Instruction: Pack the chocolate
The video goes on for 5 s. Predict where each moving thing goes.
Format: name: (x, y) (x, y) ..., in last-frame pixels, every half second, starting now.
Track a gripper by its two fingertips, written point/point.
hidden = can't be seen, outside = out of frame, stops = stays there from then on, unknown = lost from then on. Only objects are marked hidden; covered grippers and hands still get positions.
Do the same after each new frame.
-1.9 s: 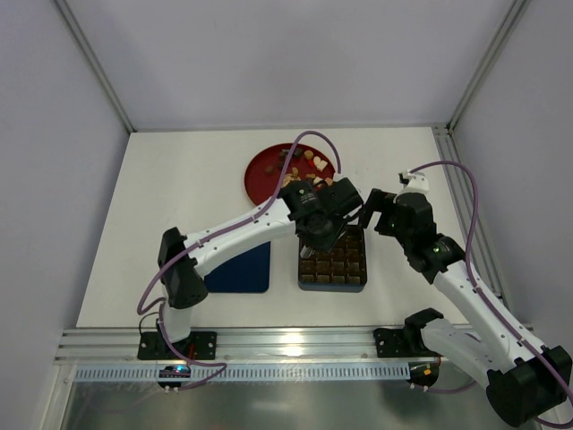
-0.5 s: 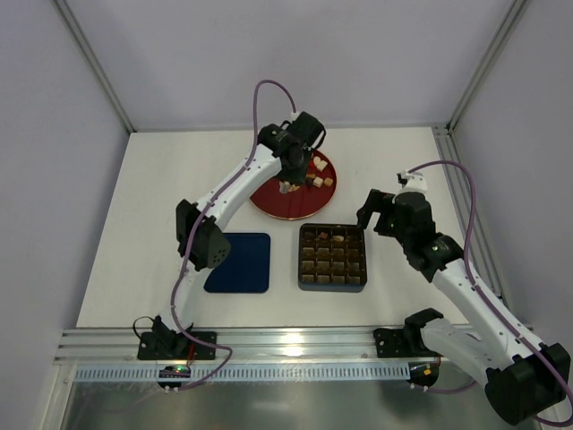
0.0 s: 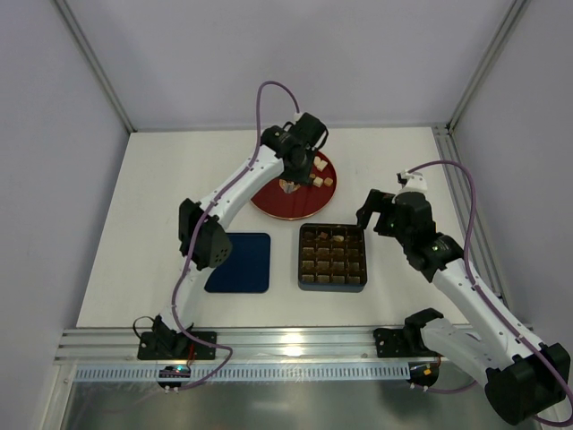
metal tongs: (296, 176) (297, 180) (297, 184) (297, 185) (297, 185) (296, 185) (295, 185) (296, 187) (309, 207) (321, 227) (334, 242)
robot's left gripper: (290, 180)/(301, 183) (292, 185)/(302, 188) (293, 188)/(303, 191) (292, 192)/(302, 195) (293, 193)/(303, 196) (292, 191)/(302, 194) (293, 192)/(300, 194) (290, 192)/(297, 194) (298, 192)/(305, 195) (313, 220)/(319, 224) (333, 244)/(339, 248)
robot's right gripper: (359, 212)/(389, 217) (359, 212)/(389, 217) (359, 212)/(389, 217) (359, 212)/(389, 217) (359, 212)/(389, 217) (359, 213)/(389, 218) (359, 213)/(389, 218) (359, 213)/(389, 218) (359, 212)/(390, 217) (370, 205)/(402, 213) (381, 207)/(413, 216)

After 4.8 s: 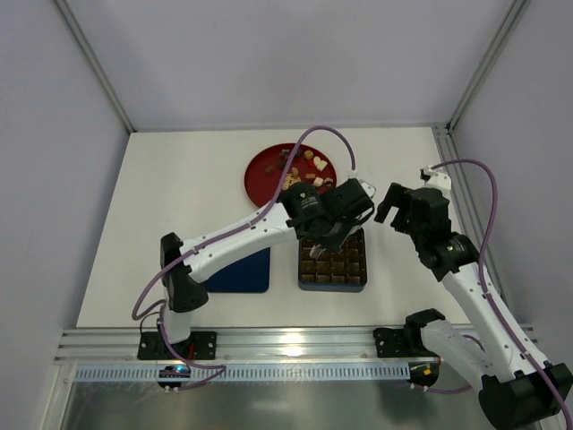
metal tongs: (332, 241) (337, 245) (338, 245) (338, 244) (332, 235) (298, 183) (284, 161) (285, 164) (286, 168) (287, 171) (287, 175)
robot's left gripper: (330, 240)/(336, 245) (335, 247)/(341, 252) (334, 249)/(341, 254) (333, 248)/(341, 254) (331, 238)/(339, 244) (285, 181)/(295, 183) (276, 167)/(286, 169) (280, 168)/(290, 170) (281, 173)/(291, 175) (281, 179)/(291, 180) (281, 183)/(290, 185)

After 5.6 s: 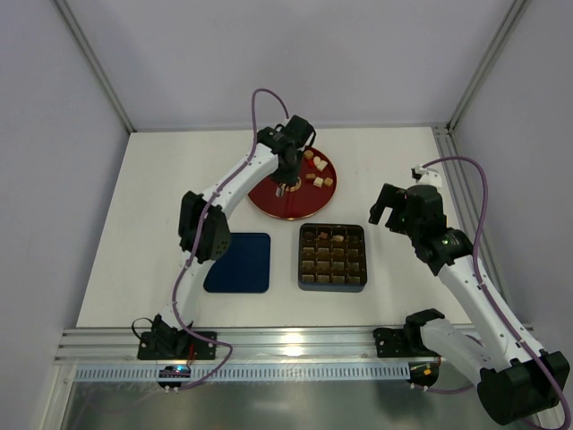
metal tongs: (287, 180) (289, 180) (291, 181) (295, 186) (294, 219) (294, 250) stops
robot's left gripper: (284, 185)/(290, 186) (285, 184)/(291, 186) (286, 182)/(292, 184) (293, 191)/(299, 194) (294, 224)/(300, 227) (290, 252)/(296, 256) (293, 255)/(299, 258) stops

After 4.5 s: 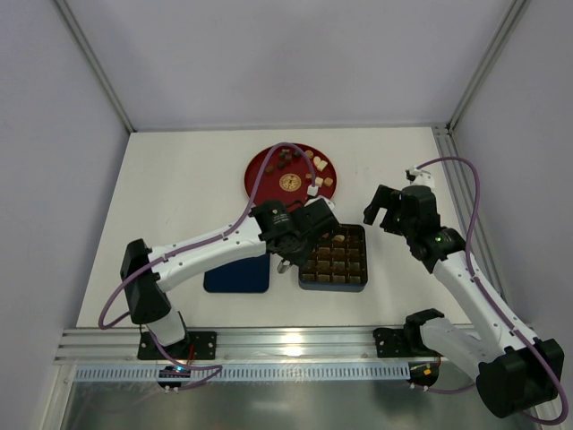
metal tongs: (297, 255) (296, 253) (295, 249) (270, 194) (260, 163) (260, 160) (260, 165) (260, 170) (260, 173) (260, 170) (261, 167)
robot's left gripper: (292, 254)/(300, 259) (292, 255)/(301, 260) (292, 248)/(302, 253) (268, 199)/(278, 201) (256, 168)/(266, 170) (255, 165)/(264, 167) (257, 172)/(266, 174) (256, 177)/(265, 179) (256, 180)/(263, 181) (256, 178)/(263, 179) (258, 175)/(265, 176)

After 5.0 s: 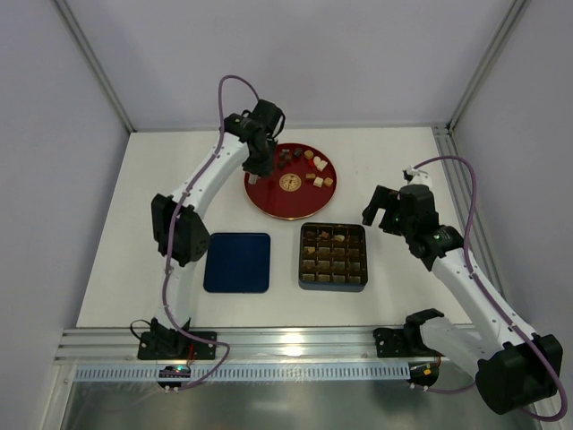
metal tongs: (261, 167) (269, 171) (286, 203) (301, 240) (308, 253) (309, 256) (309, 256) (309, 256) (309, 256) (308, 254) (301, 239)
robot's left gripper: (258, 176)/(265, 177) (267, 177)/(274, 179) (283, 206)/(291, 209) (298, 247)/(305, 251) (305, 253)/(312, 257) (304, 257)/(312, 261) (304, 256)/(313, 261) stops

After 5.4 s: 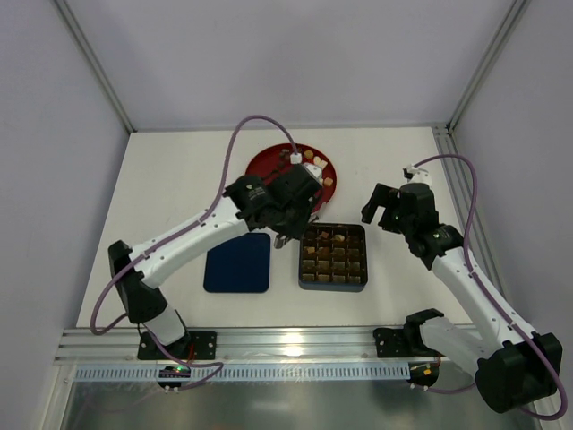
metal tongs: (295, 228) (207, 155) (200, 173) stops
robot's left gripper: (290, 228)/(301, 232) (210, 166)/(220, 164) (197, 182)/(209, 179) (193, 187)/(209, 182) (190, 187)/(212, 182) (188, 181)/(212, 175) (182, 170)/(203, 164) (189, 229)/(201, 225) (204, 253)/(214, 250) (207, 255)/(210, 254) (206, 254)/(207, 254)
robot's right gripper: (364, 210)/(394, 217) (361, 206)/(391, 213) (360, 207)/(389, 213) (359, 207)/(388, 214) (359, 208)/(388, 215) (359, 210)/(388, 216) (359, 210)/(388, 216) (342, 219)/(371, 221) (334, 224)/(363, 225) (316, 233)/(345, 230) (278, 241)/(305, 234)

